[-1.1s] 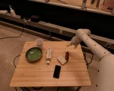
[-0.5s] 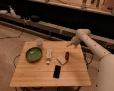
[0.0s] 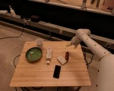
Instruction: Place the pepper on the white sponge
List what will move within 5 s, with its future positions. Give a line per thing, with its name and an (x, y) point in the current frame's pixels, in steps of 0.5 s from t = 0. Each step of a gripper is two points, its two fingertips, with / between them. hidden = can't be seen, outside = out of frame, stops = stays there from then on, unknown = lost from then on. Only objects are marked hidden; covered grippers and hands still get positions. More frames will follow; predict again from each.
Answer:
dark red pepper: (67, 56) (67, 56) (67, 56) (67, 56) (67, 56) (67, 56) (67, 56) (67, 56) (66, 56) (65, 55) (64, 57)
robot's right gripper: (75, 49)/(67, 47) (75, 49)/(67, 47) (75, 49)/(67, 48) (75, 49)/(67, 47) (75, 49)/(67, 48) (74, 50)/(66, 50) (71, 55)/(63, 55) (71, 56)/(63, 55) (69, 57)/(65, 56) (66, 54)/(64, 53) (65, 56)/(59, 57)

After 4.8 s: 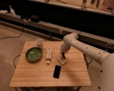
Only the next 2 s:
dark red pepper: (63, 55) (65, 60) (67, 58) (66, 58) (64, 58)
robot's right gripper: (65, 54)/(61, 54) (66, 57)/(61, 60) (68, 56)/(63, 59) (66, 57)/(62, 60) (64, 57)/(60, 60)

